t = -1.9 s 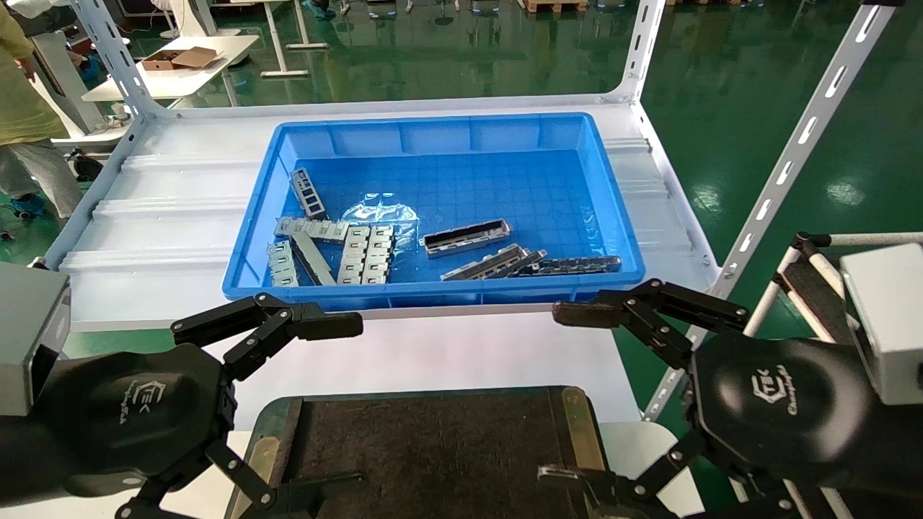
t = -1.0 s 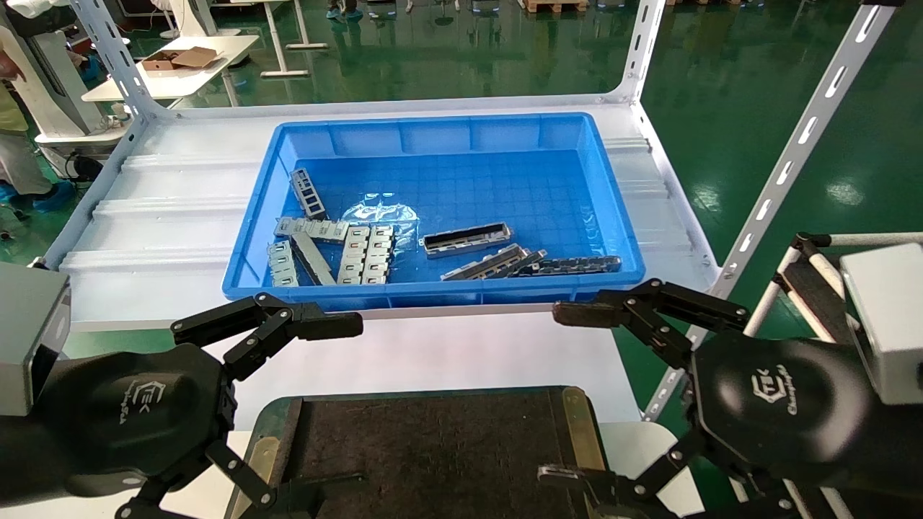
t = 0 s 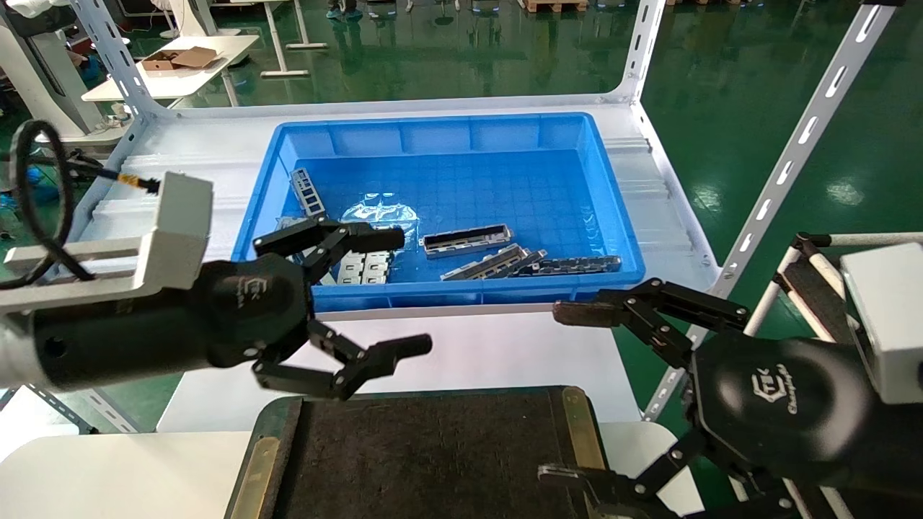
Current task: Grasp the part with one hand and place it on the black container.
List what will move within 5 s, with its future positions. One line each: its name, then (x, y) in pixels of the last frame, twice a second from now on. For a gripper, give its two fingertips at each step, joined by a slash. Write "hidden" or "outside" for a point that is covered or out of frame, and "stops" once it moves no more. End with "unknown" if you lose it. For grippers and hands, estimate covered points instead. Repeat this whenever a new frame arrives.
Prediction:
long metal part: (467, 239) (467, 239) (467, 239) (467, 239) (467, 239) (467, 239) (469, 238) (476, 226) (473, 222) (489, 266) (506, 310)
robot's left gripper: (408, 340)/(390, 252) (450, 256)/(424, 196) (446, 232)/(415, 186) (438, 233)/(405, 193) (445, 242)/(413, 202) (445, 247)/(413, 208) (445, 249)/(418, 216) (440, 248)/(424, 230) (436, 236)/(428, 227) (442, 205)/(434, 197) (470, 234)/(463, 223)
robot's right gripper: (554, 476)/(554, 311) (554, 476)/(554, 311) (554, 476)/(554, 311) (554, 476)/(554, 311) (554, 476)/(554, 311) (554, 476)/(554, 311) (551, 472)/(551, 314) (535, 444)/(537, 331) (524, 407)/(525, 359) (522, 388)/(522, 377) (521, 386)/(522, 378)

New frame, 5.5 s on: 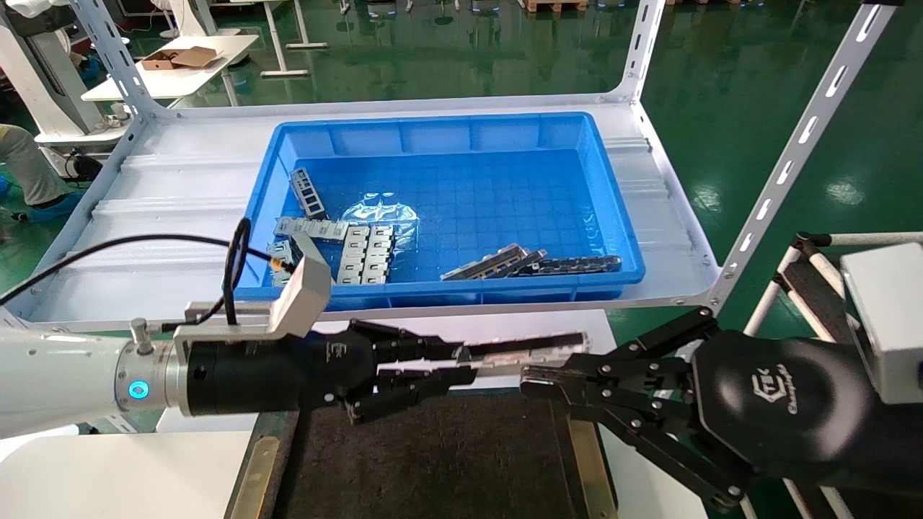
long metal part: (522, 355) (511, 422) (495, 473) (486, 450) (495, 445) (488, 436) (473, 424) (466, 424) (462, 431) (459, 437) (460, 438)
robot's left gripper: (459, 367)/(455, 352) (469, 514)/(465, 498) (455, 511)/(447, 501) (459, 499)/(449, 494) (477, 500)/(466, 499) (475, 485)/(465, 487) (467, 465)/(457, 470) (461, 462)/(452, 468) (455, 485)/(446, 492) (459, 482)/(450, 489) (462, 478)/(449, 486)
robot's right gripper: (521, 386)/(522, 378) (521, 386)/(522, 378) (522, 391)/(522, 373) (526, 419)/(528, 349) (542, 458)/(543, 322) (552, 475)/(552, 312) stops

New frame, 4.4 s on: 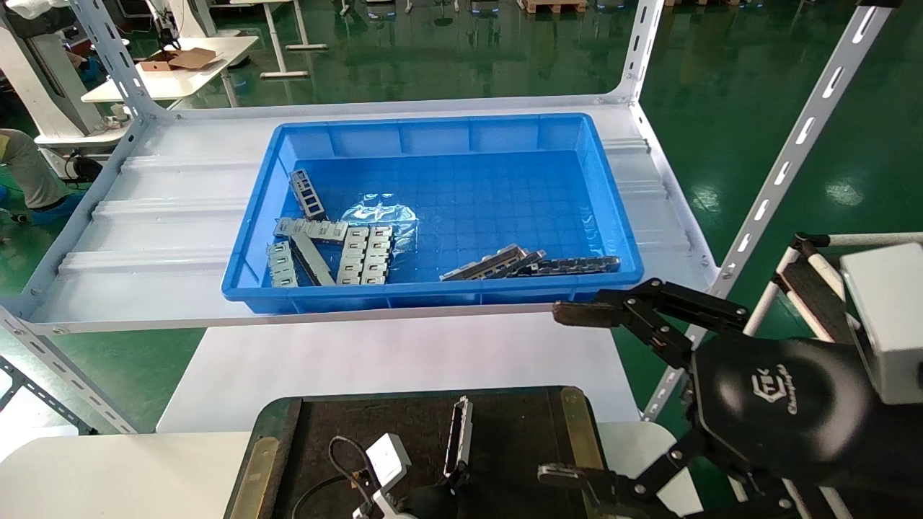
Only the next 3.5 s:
robot's left gripper: (458, 483)/(448, 490) (462, 478)/(450, 486) (469, 471)/(447, 486) (478, 446)/(442, 470) (489, 399)/(445, 417) (494, 408)/(449, 403) (444, 470)/(407, 440) outside/(370, 483)

